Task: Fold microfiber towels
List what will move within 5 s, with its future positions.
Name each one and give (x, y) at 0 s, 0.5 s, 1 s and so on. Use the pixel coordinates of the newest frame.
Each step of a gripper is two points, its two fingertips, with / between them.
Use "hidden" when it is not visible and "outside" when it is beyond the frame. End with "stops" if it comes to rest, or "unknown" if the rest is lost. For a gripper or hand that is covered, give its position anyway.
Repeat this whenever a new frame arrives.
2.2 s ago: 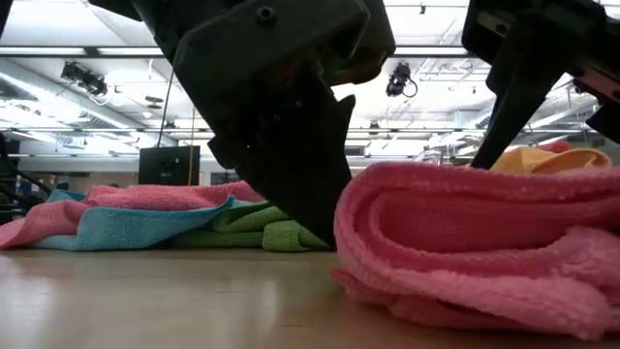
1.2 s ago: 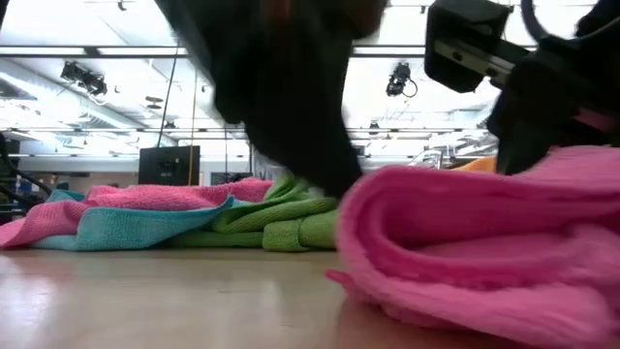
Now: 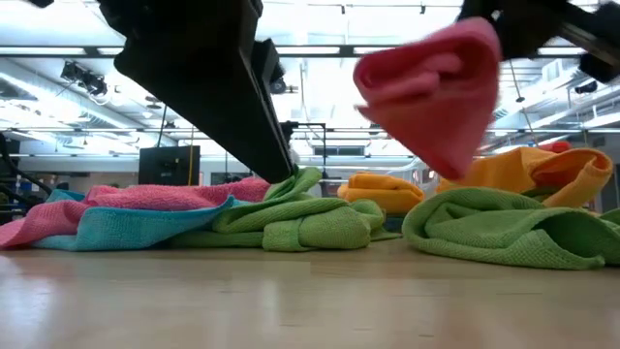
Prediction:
folded pink microfiber towel: (436, 89) (405, 72) (384, 80) (359, 86) (363, 121) (367, 141) (348, 150) (355, 155) (356, 157) (376, 158) (385, 159)
robot's left gripper: (282, 177)/(277, 177) (329, 146)/(329, 153) (328, 117)/(327, 124) (299, 166)/(298, 169) (302, 181)/(300, 184) (292, 187)/(289, 190) (290, 188)/(288, 191) (286, 191)/(284, 192) (273, 196)/(271, 198) (260, 200)/(257, 203) (260, 200)/(257, 203)
robot's right gripper: (434, 80)/(428, 75) (406, 67)/(402, 66) (383, 76)/(381, 77) (346, 75)/(348, 78) (357, 116)/(359, 120) (362, 125)/(365, 129) (339, 139)/(342, 144) (347, 144)/(350, 149) (346, 143)/(352, 150) (371, 149)/(379, 154) (377, 156)/(388, 162)

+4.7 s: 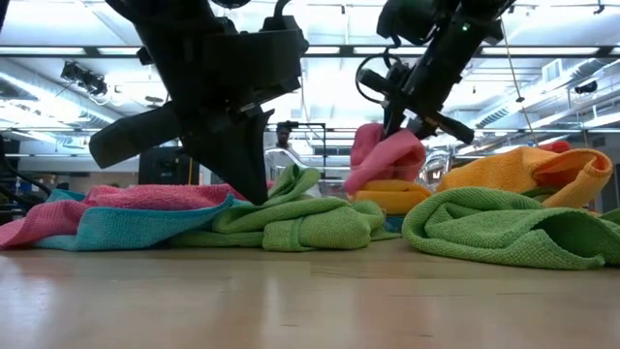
folded pink microfiber towel: (385, 158) (386, 159) (389, 161) (396, 166) (401, 170) (401, 172) stops
robot's right gripper: (377, 156)/(386, 160) (376, 156)/(394, 164) (388, 138)/(409, 149) (395, 123)/(414, 131) (373, 148)/(386, 151) (386, 193)/(401, 194) (385, 143)/(398, 149) (379, 181)/(394, 183) (370, 160)/(385, 163) (371, 148)/(387, 153) (381, 194)/(397, 196)

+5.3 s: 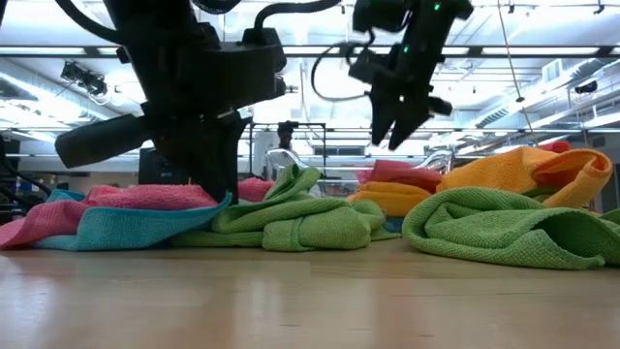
robot's left gripper: (230, 206)/(228, 207) (246, 203)/(243, 206) (280, 199)/(278, 202) (242, 168)/(240, 169) (227, 143)/(225, 144) (213, 112)/(211, 113) (199, 109)/(195, 109) (178, 120)/(171, 118) (120, 184)/(112, 188) (128, 196)/(124, 200) (146, 211)/(144, 213)
robot's right gripper: (375, 143)/(390, 148) (376, 111)/(385, 113) (377, 114)/(379, 117) (395, 73)/(394, 77) (402, 88)/(400, 90) (406, 106)/(405, 108) (411, 100)/(408, 103) (398, 117)/(395, 119) (406, 95)/(402, 98) stops

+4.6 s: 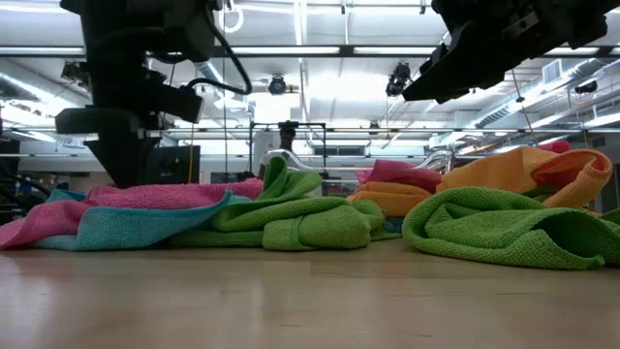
fluffy pink microfiber towel: (134, 207) (131, 201) (128, 196) (155, 171) (185, 138) (209, 119) (228, 120) (247, 121) (261, 125) (268, 135) (274, 145)
robot's left gripper: (138, 197)/(134, 200) (146, 211)/(145, 212) (150, 165)/(150, 165) (169, 101)/(169, 101) (212, 27)/(212, 27) outside outside outside outside outside (283, 2)/outside
robot's right gripper: (405, 95)/(402, 98) (405, 95)/(402, 98) (405, 95)/(402, 98) (403, 91)/(401, 96) (401, 90)/(399, 94) (401, 90)/(399, 94) (377, 74)/(375, 79) (347, 57)/(342, 70) (355, 29)/(341, 55) outside outside

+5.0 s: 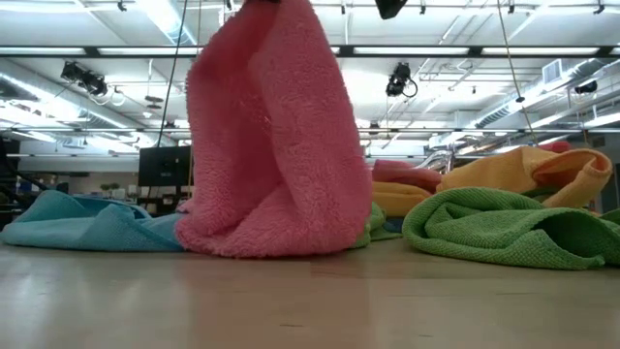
fluffy pink microfiber towel: (274, 145) (274, 136) (274, 133) (273, 160) (272, 186) (269, 195) (266, 205) (264, 186) (263, 150) (262, 113) (283, 101)
robot's left gripper: (283, 2)/outside outside outside (273, 11)/(274, 10) (261, 17)/(260, 16) (205, 100)/(200, 100) (205, 156)/(204, 166) (198, 122)/(197, 123) (232, 10)/(232, 12) outside outside
robot's right gripper: outside outside/(305, 23) (337, 16)/(313, 61) outside/(297, 5) (326, 39)/(316, 75) (333, 85)/(326, 106) (339, 79)/(331, 102) (357, 61)/(342, 85) outside/(331, 16) outside outside

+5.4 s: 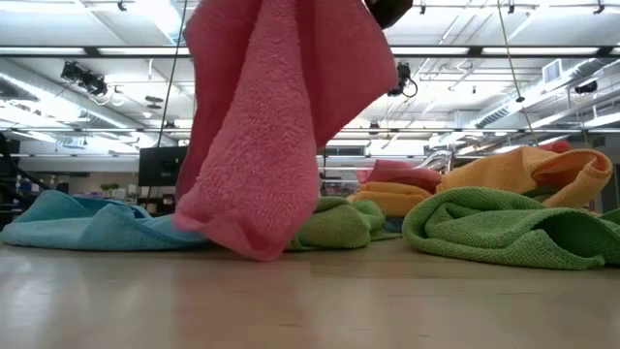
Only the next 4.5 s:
fluffy pink microfiber towel: (274, 110) (278, 109) (280, 113) (282, 118) (287, 136) (298, 185) (336, 215) (339, 217) (339, 217) (344, 212)
robot's left gripper: outside outside outside outside outside (216, 63)/(203, 55) (203, 135)/(172, 126) (204, 205)/(149, 227) (197, 241)/(159, 264) (189, 227)/(186, 228)
robot's right gripper: outside outside/(329, 14) (357, 48)/(338, 72) (357, 79)/(350, 86) (407, 114)/(407, 114) (469, 155)/(468, 156) (504, 176)/(503, 176) (490, 170)/(489, 170) (486, 169)/(485, 169) (483, 168)/(482, 168)

